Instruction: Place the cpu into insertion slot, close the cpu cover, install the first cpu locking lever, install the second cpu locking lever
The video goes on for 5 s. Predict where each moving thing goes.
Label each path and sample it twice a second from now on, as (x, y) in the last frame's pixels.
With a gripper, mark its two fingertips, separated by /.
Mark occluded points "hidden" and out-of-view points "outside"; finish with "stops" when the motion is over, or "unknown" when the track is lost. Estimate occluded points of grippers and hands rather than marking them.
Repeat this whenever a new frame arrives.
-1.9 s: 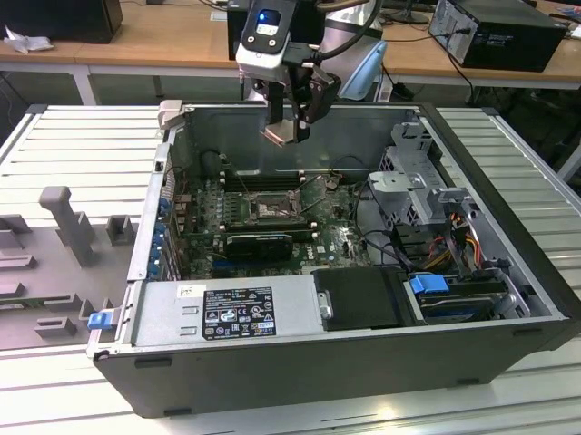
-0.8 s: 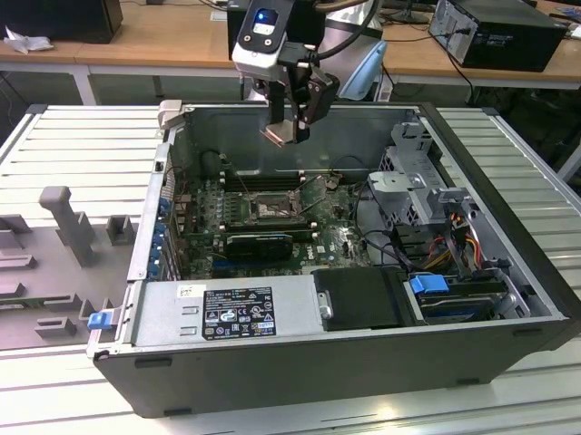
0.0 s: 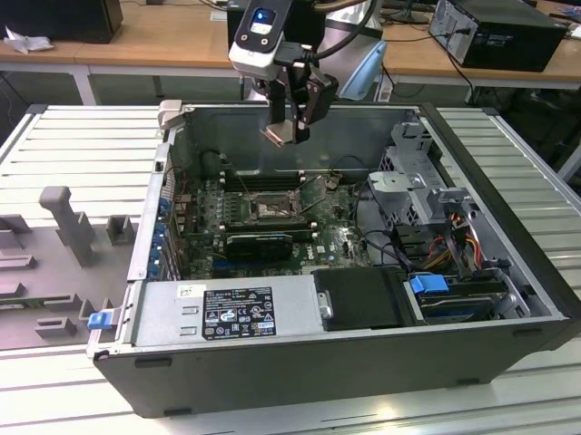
square silver CPU: (282, 132) (282, 132) (282, 133) (283, 133) (283, 134) (284, 134) (284, 135) (283, 142) (282, 148) (281, 152) (281, 156)
gripper: (299, 141)/(279, 125) (299, 142)/(280, 125) (299, 142)/(280, 125) (299, 142)/(281, 125) (299, 142)/(281, 125) (298, 144)/(283, 126) (297, 146)/(286, 128) (296, 153)/(286, 134) (295, 158)/(285, 139) (295, 163)/(285, 144) (294, 167)/(284, 148)

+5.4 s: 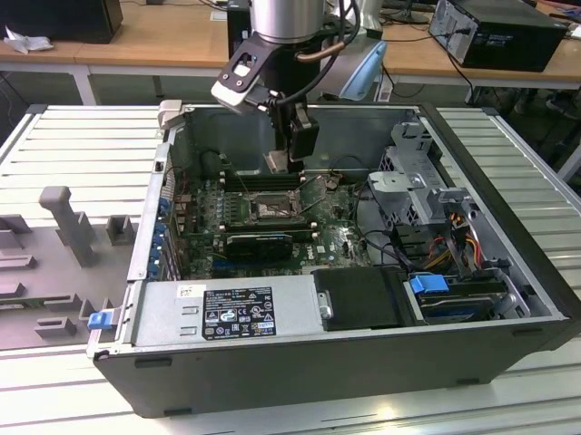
square silver CPU: (281, 160) (281, 165) (281, 169) (281, 172) (281, 175) (281, 179) (280, 181) (280, 183) (280, 186) (279, 188) (275, 192)
gripper: (294, 171)/(284, 152) (293, 174)/(284, 155) (292, 179)/(284, 160) (292, 183)/(284, 163) (291, 186)/(283, 167) (290, 190)/(285, 170) (289, 194)/(284, 175) (288, 195)/(283, 176) (287, 197)/(282, 178) (284, 200)/(281, 181) (279, 203)/(276, 185)

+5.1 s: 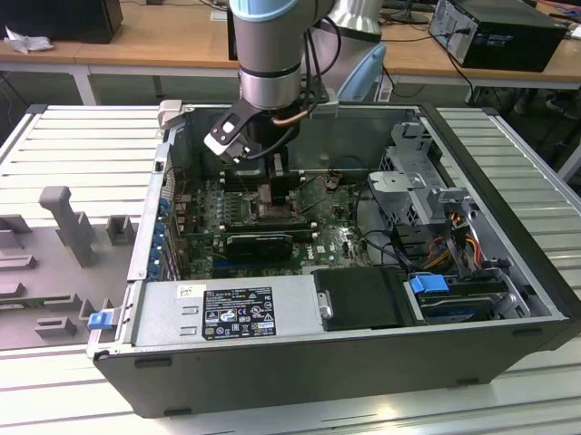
square silver CPU: (274, 193) (274, 198) (273, 202) stops
gripper: (279, 205)/(275, 186) (278, 210)/(275, 192) (277, 214)/(275, 196) (277, 216)/(275, 198) (277, 216)/(275, 198) (278, 218)/(275, 197) (278, 215)/(275, 195) (277, 208)/(276, 201) (277, 204)/(277, 204) stops

